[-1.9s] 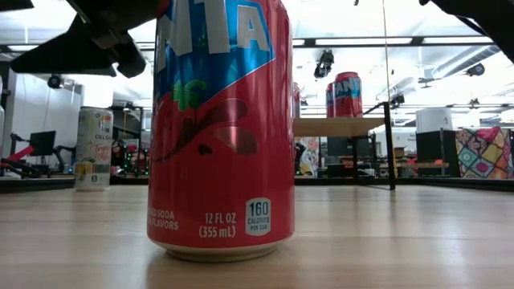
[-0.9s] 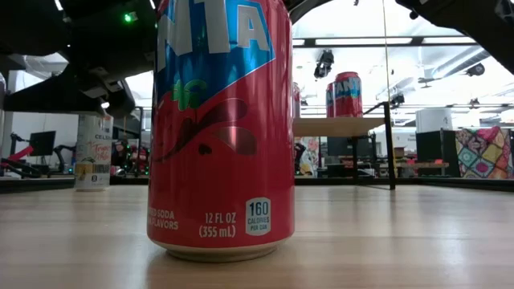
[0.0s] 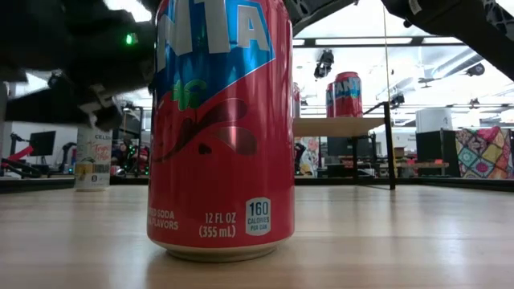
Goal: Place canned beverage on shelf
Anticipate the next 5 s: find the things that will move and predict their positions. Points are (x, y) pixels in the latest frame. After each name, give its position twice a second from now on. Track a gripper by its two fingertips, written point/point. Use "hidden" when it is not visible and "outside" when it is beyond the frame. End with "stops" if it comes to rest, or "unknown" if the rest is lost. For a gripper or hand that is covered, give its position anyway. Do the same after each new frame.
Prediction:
silver Diet Coke can: (0, 136) (0, 136) (0, 132) (30, 69) (146, 38) hidden hidden (288, 49) (295, 61) (301, 72) (304, 83)
robot's left gripper: outside outside outside outside outside outside outside (234, 17)/(234, 17) (228, 0)/(228, 0) outside outside
robot's right gripper: outside/(12, 110) outside/(7, 97) outside/(7, 85) outside/(66, 25) outside/(162, 24) (241, 7)/(250, 32) (278, 3)/(283, 24) (295, 14)/(302, 32) (311, 14)/(318, 29) (304, 33)/(309, 46) (294, 62)/(301, 73)

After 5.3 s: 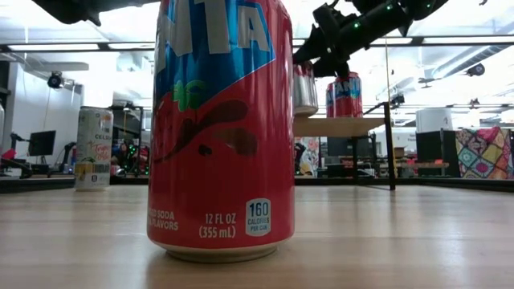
robot's right gripper: (292, 62)/(300, 74) (287, 55)/(294, 67) (288, 56)/(295, 67) (291, 63)/(300, 73) (293, 72)/(306, 79) (289, 75)/(302, 83) (289, 78)/(304, 86) (288, 64)/(303, 72) (286, 35)/(300, 45) (303, 38)/(311, 46) (309, 52)/(309, 52)

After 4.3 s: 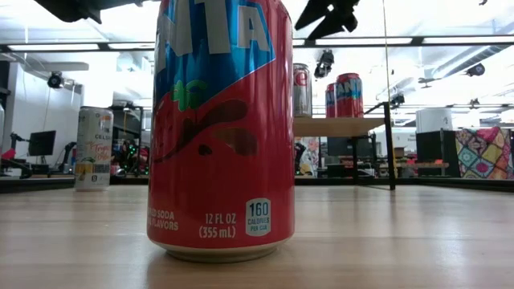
robot's right gripper: (298, 31)/(309, 40) (307, 47)/(308, 48) (309, 53)/(309, 53) (308, 60)/(308, 60) (306, 74)/(306, 74) (306, 74)/(306, 74) (307, 75)/(307, 75) (305, 73)/(305, 73) (304, 72)/(304, 72) (301, 73)/(301, 73) (300, 73)/(300, 73)

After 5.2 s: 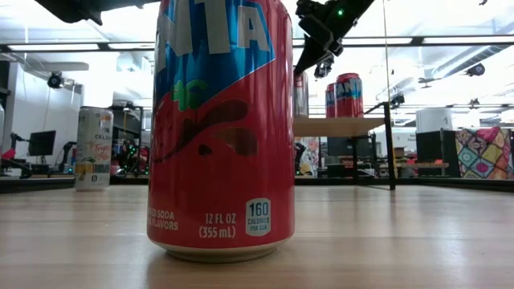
robot's right gripper: (298, 71)/(298, 71) (297, 70)/(297, 70) (300, 73)/(300, 73) (301, 74)/(301, 74) (301, 74)/(301, 74) (298, 71)/(298, 71) (299, 72)/(299, 72) (302, 75)/(302, 75) (301, 76)/(301, 76) (302, 76)/(302, 76) (309, 80)/(309, 80)

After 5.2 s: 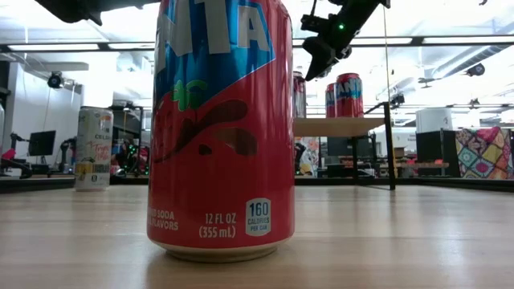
robot's left gripper: outside outside outside outside outside outside outside outside outside outside (190, 31)/(190, 31)
robot's right gripper: (308, 79)/(308, 79) (308, 79)/(308, 79) (306, 76)/(306, 76) (292, 70)/(292, 70) (295, 72)/(295, 72) (297, 73)/(297, 73) (299, 73)/(299, 73) (300, 67)/(300, 67) (304, 43)/(304, 43) (311, 26)/(311, 26) (343, 37)/(343, 37)

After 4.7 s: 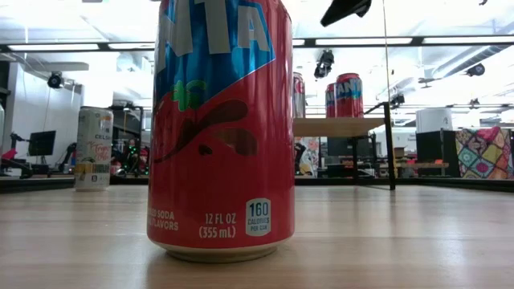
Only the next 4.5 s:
robot's left gripper: outside (157, 64)/(157, 64) (112, 82)/(112, 82) (108, 80)/(108, 80) (102, 81)/(102, 81) (103, 82)/(105, 81) (103, 82)/(111, 81) (95, 97)/(102, 99) (100, 102)/(108, 105) (101, 105)/(109, 108)
robot's right gripper: (324, 27)/(324, 27) (343, 37)/(343, 37) (340, 35)/(340, 35) (339, 35)/(339, 35) (339, 36)/(339, 36) (340, 37)/(340, 37) (340, 37)/(340, 37) (340, 37)/(340, 37) (340, 37)/(340, 37) (342, 42)/(342, 42)

